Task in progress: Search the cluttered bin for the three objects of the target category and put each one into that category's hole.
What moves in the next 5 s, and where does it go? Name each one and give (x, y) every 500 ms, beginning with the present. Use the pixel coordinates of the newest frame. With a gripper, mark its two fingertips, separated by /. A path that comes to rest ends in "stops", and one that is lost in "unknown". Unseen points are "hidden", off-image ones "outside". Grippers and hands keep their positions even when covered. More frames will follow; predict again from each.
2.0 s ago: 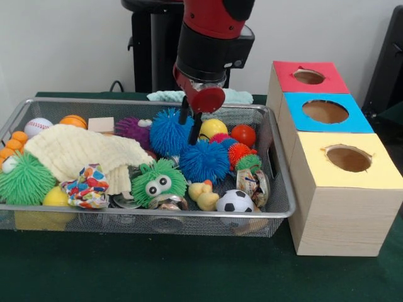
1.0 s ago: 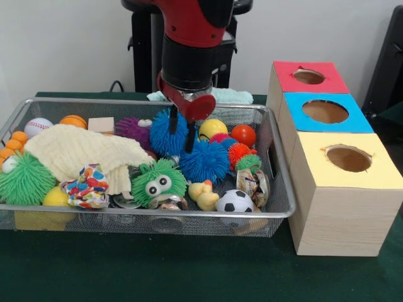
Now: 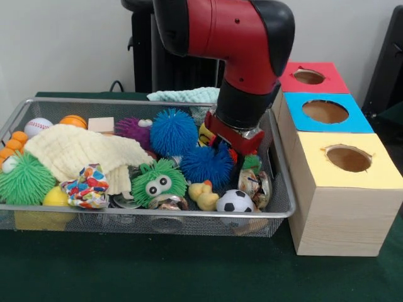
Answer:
yellow plush duck: (203, 196) (201, 200) (200, 202) (200, 201) (200, 201) (200, 202) (199, 202) (195, 206) (196, 206) stops
small soccer ball: (235, 208) (235, 209) (242, 210) (251, 210) (251, 210) (251, 210) (250, 210) (247, 210) (242, 210) stops
blue spiky ball: (207, 165) (205, 173) (201, 174) (199, 169) stops
gripper: (227, 172)/(211, 161) (221, 191)/(205, 179) (216, 180)/(199, 167) (236, 137)/(218, 122) (243, 167)/(223, 153) (234, 191)/(217, 176) (206, 201)/(190, 186) (197, 212)/(180, 197) (196, 217)/(180, 202) (195, 215)/(181, 203) (188, 209)/(188, 209)

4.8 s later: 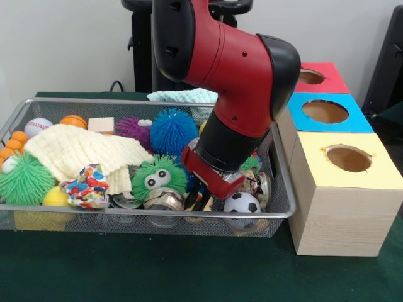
yellow plush duck: (198, 207) (198, 207) (202, 201) (211, 181) (224, 160) (236, 140) (256, 111) (281, 97) (286, 94) (294, 98) (322, 85)
gripper: (188, 209)/(188, 209) (188, 209)/(188, 209) (191, 204)/(191, 204) (200, 178)/(200, 178) (211, 158)/(211, 158) (220, 139)/(220, 139) (243, 107)/(243, 107) (268, 94)/(268, 94) (274, 91)/(274, 91) (282, 96)/(282, 96) (309, 85)/(309, 85)

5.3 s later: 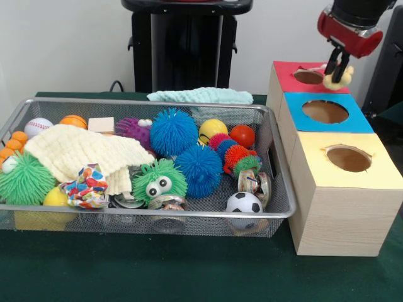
yellow plush duck: (339, 77) (347, 74) (332, 79) (326, 80) (320, 79) (307, 68) (300, 57) (300, 60) (305, 62) (310, 65) (327, 65)
gripper: (326, 76)/(326, 76) (336, 72)/(336, 72) (321, 82)/(321, 82) (313, 85)/(313, 85) (310, 83)/(310, 83) (294, 69)/(294, 69) (286, 55)/(286, 55) (290, 63)/(290, 63) (293, 64)/(293, 64) (299, 66)/(299, 66) (316, 68)/(316, 68)

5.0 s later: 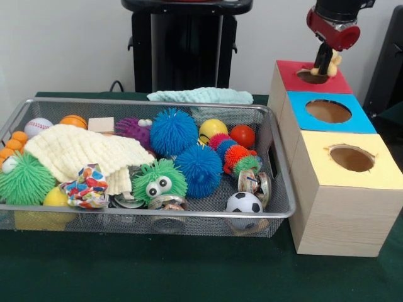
yellow plush duck: (327, 65) (332, 65) (328, 66) (325, 68) (316, 69) (308, 69) (308, 69) (309, 69) (309, 69) (310, 70) hidden
gripper: (316, 68)/(316, 68) (320, 68)/(320, 68) (316, 70)/(316, 70) (311, 72)/(311, 72) (301, 71)/(301, 71) (291, 73)/(291, 73) (291, 73)/(291, 73) (292, 73)/(292, 73) (293, 73)/(293, 73) (296, 77)/(293, 74) (302, 81)/(292, 72)

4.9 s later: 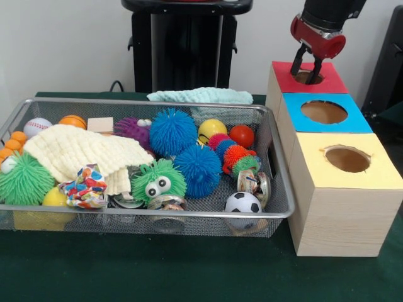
gripper: (303, 81)/(292, 72) (302, 81)/(292, 72) (303, 79)/(293, 70) (308, 73)/(296, 61) (320, 67)/(307, 55) (297, 75)/(282, 63) (223, 122)/(209, 107) (225, 149)/(207, 134) (239, 162)/(219, 148) (203, 183)/(183, 169) (186, 200)/(167, 187)

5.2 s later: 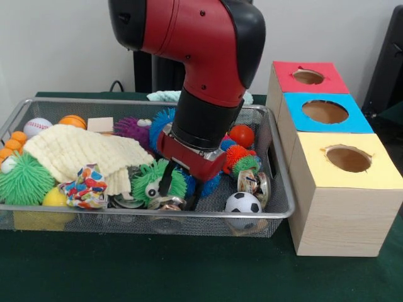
gripper: (182, 206)/(163, 194) (177, 204)/(157, 191) (174, 213)/(154, 199) (174, 210)/(153, 198) (145, 162)/(126, 149) (115, 127)/(96, 114) (115, 138)/(96, 126) (119, 157)/(100, 147) (104, 150)/(87, 139) (86, 142)/(69, 131) (98, 148)/(81, 138)

